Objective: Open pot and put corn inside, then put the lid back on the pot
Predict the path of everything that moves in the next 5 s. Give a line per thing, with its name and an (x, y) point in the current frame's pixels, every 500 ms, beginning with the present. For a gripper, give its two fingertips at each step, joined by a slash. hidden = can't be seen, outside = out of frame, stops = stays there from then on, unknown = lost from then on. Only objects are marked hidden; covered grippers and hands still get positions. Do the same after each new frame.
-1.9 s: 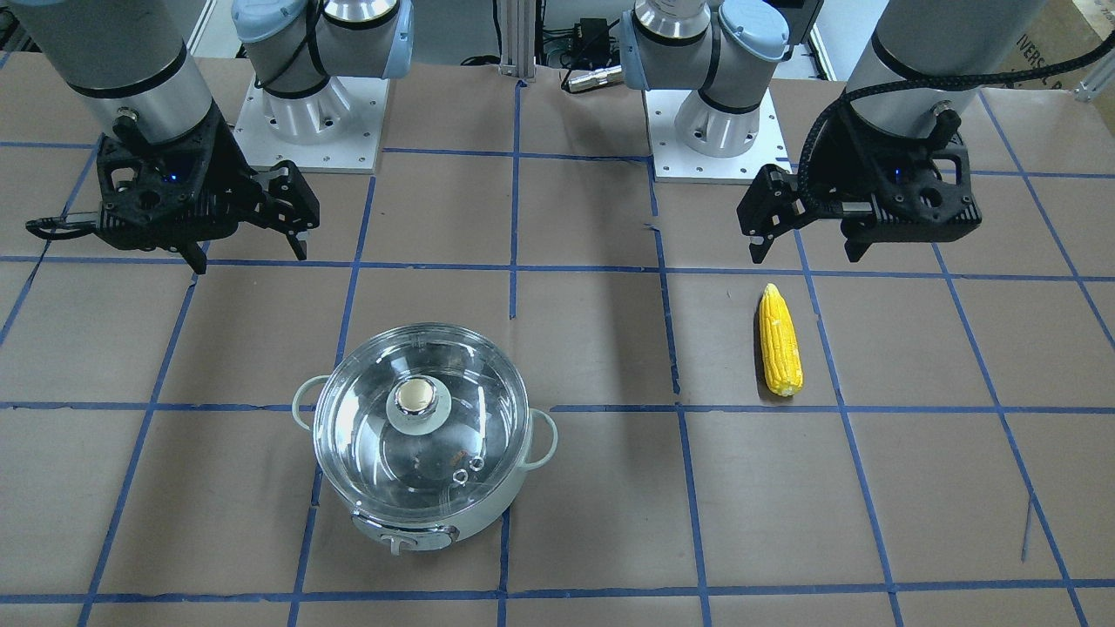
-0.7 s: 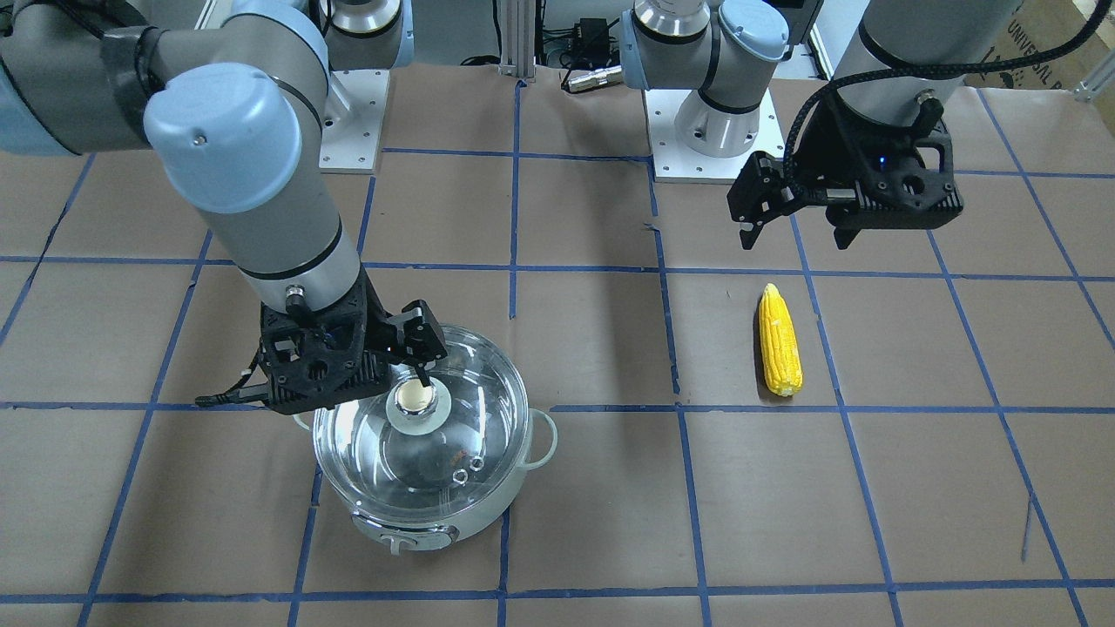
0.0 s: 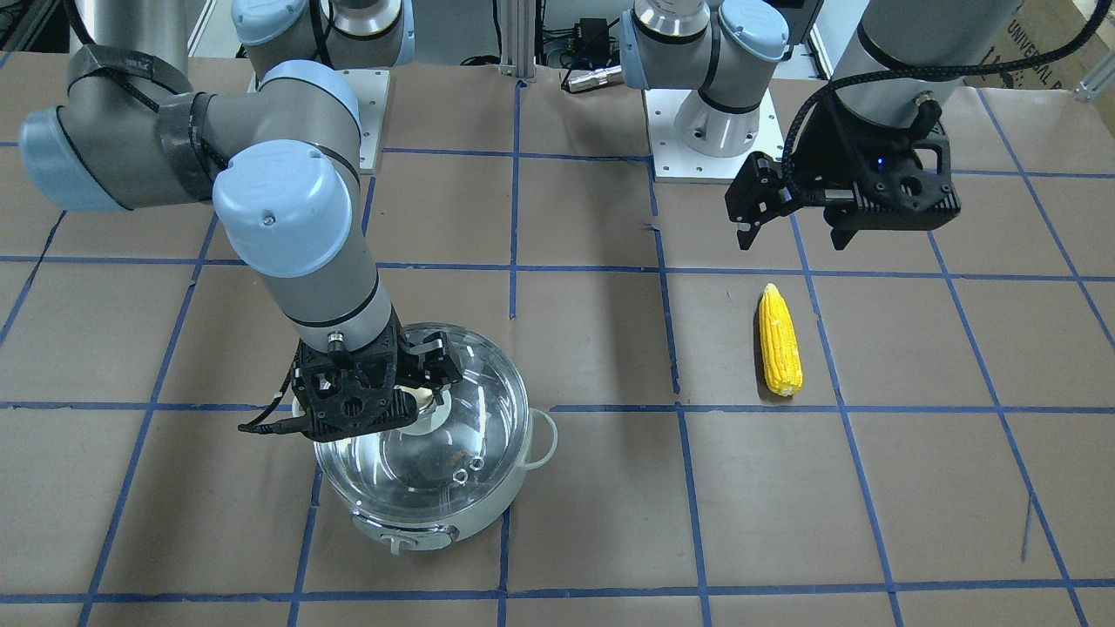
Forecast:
glass pot lid: (422, 423) (422, 423) (422, 423) (417, 419) (391, 385) (340, 319) (303, 274) stops
robot's left gripper: (831, 244)/(745, 244) (831, 245)/(745, 245) (831, 244)/(745, 244) (831, 243)/(745, 243) (832, 241)/(746, 241) (830, 235)/(744, 235) (830, 237)/(746, 238) (831, 246)/(748, 248) (844, 278)/(769, 280) (840, 336)/(778, 330) (810, 364)/(755, 358)
robot's right gripper: (434, 395)/(354, 412) (445, 396)/(369, 412) (443, 396)/(378, 410) (435, 397)/(388, 406) (419, 366)/(374, 374) (352, 282)/(305, 289) (320, 244)/(274, 249) stops

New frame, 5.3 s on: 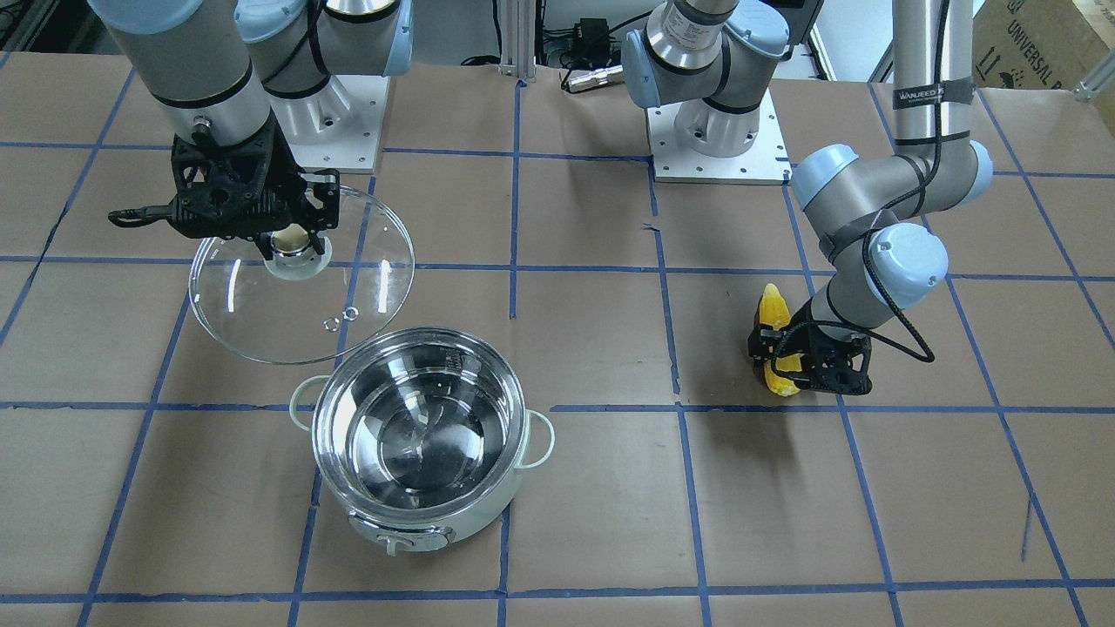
glass pot lid: (301, 273) (301, 273) (301, 273) (301, 273) (301, 273) (301, 273) (301, 273) (302, 275) (310, 288) (356, 352) (393, 404)
yellow corn cob: (779, 341) (769, 345) (686, 364) (596, 385) (519, 408) (446, 432) (423, 438) (411, 441) stops
robot's left gripper: (802, 366)/(756, 361) (783, 369)/(756, 367) (734, 385)/(711, 384) (623, 410)/(598, 409) (493, 453)/(467, 449) (461, 463)/(436, 459) (480, 467)/(411, 458) (539, 467)/(456, 458) (705, 421)/(619, 415) (816, 305)/(727, 300) (820, 255)/(733, 251)
robot's right gripper: (318, 248)/(273, 253) (317, 248)/(273, 253) (317, 249)/(273, 253) (318, 248)/(274, 253) (318, 248)/(274, 253) (318, 248)/(273, 253) (318, 249)/(273, 253) (318, 248)/(273, 253) (323, 254)/(278, 259) (359, 314)/(313, 322) (414, 385)/(369, 396)

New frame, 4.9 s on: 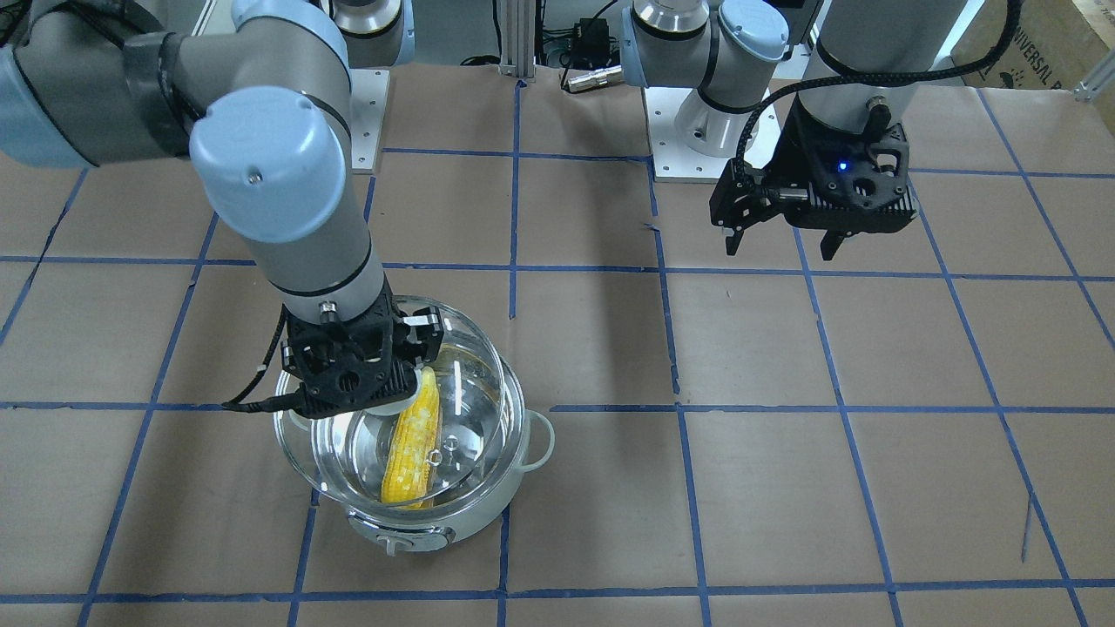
glass pot lid: (390, 401) (401, 415) (411, 428) (414, 425) stops
robot's right gripper: (406, 373)/(361, 384) (421, 396)/(378, 407) (425, 401)/(382, 411) (440, 390)/(398, 401) (440, 388)/(398, 399) (434, 389)/(392, 400) (436, 390)/(394, 400) (436, 392)/(390, 403) (446, 385)/(367, 403) (448, 375)/(369, 394) (458, 371)/(381, 390)

